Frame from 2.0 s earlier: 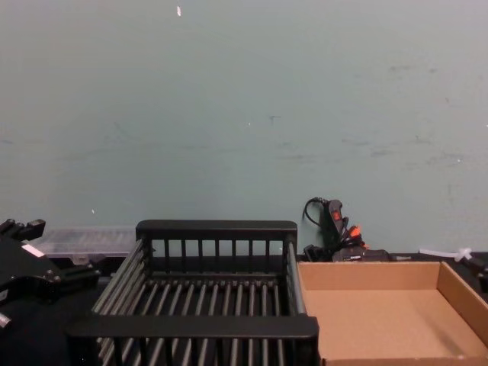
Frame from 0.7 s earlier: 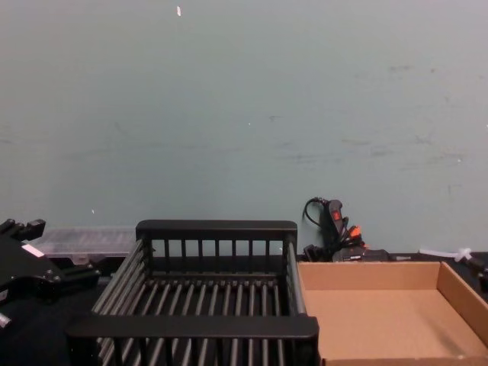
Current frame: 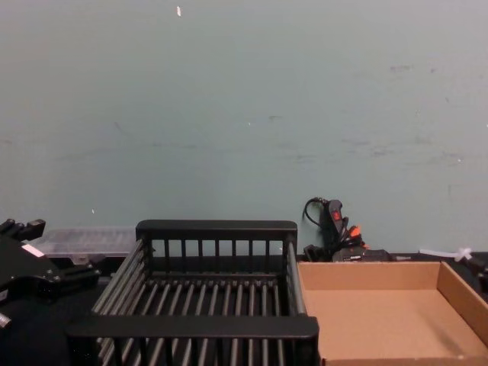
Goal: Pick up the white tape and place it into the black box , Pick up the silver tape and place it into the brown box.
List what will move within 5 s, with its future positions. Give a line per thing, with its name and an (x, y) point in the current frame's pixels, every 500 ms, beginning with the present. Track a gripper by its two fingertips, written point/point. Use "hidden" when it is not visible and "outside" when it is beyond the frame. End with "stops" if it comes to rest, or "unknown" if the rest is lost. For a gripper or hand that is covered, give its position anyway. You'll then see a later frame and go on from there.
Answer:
robot's right gripper: (473, 256)/outside (470, 252)/outside (469, 268)/outside (455, 309)/outside outside outside outside outside outside outside outside

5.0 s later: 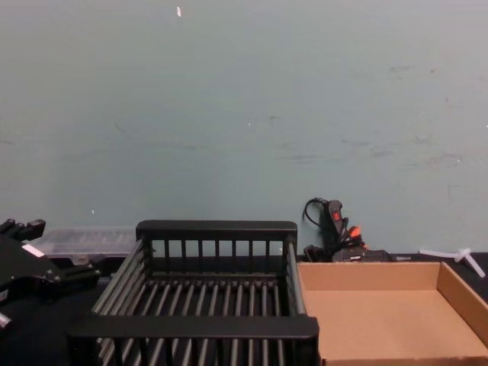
silver tape roll: hidden hidden hidden (453, 364) (446, 321) (429, 281) (410, 261) (397, 275) (395, 299) (396, 313) (396, 311)
robot's right gripper: outside outside outside (463, 364)/(472, 360) (458, 290)/(467, 286) (443, 226)/(452, 223) (420, 231)/(429, 228) (408, 255)/(416, 252) (406, 266)/(415, 263) (396, 267)/(421, 259) (385, 271)/(432, 256)

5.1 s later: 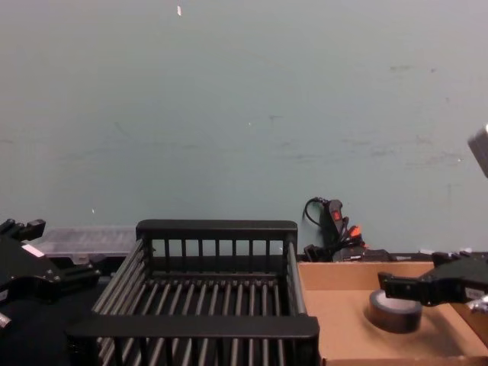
robot's right gripper: (384, 272)/(434, 255) (383, 270)/(434, 254) (390, 256)/(442, 242) (389, 277)/(443, 258) (380, 337)/(434, 310) outside/(406, 354) outside outside outside outside outside

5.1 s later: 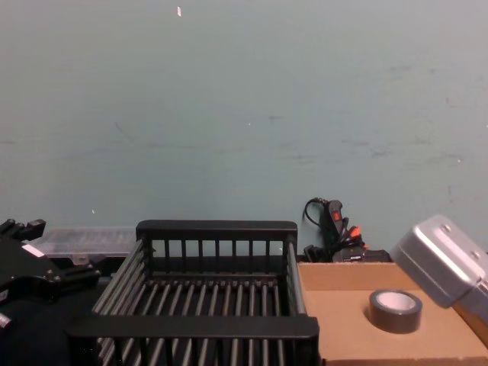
white tape roll: hidden hidden hidden hidden hidden hidden hidden hidden hidden (310, 341) (298, 322)
robot's right gripper: outside outside outside outside outside outside outside outside outside (330, 328)/(336, 323) (328, 254)/(333, 250)

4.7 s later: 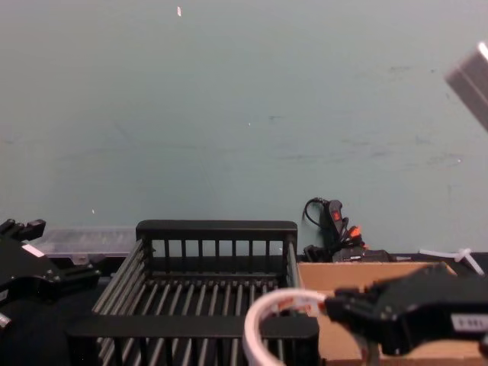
white tape roll: (310, 341) (289, 310) (269, 279) (248, 249) (233, 263) (233, 279) (233, 294) (233, 307) stops
robot's right gripper: (330, 298)/(336, 294) (323, 235)/(328, 232) (294, 210)/(299, 207) (269, 218)/(274, 215) (254, 234)/(259, 231) (249, 235)/(254, 232) (246, 235)/(256, 230) (233, 241)/(264, 225) (226, 245)/(272, 222) (228, 233)/(275, 211) (267, 199)/(317, 179)

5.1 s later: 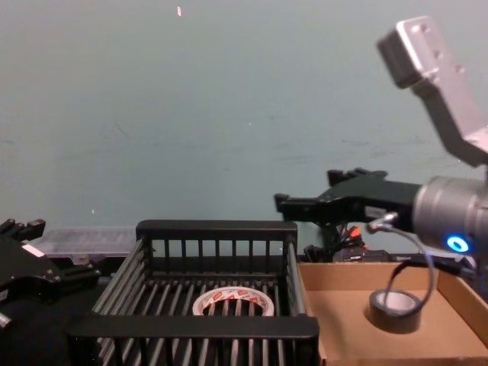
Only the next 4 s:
robot's right gripper: (281, 193)/(331, 173) (366, 192)/(420, 172) (419, 229)/(474, 205) (425, 257)/(479, 233) stops

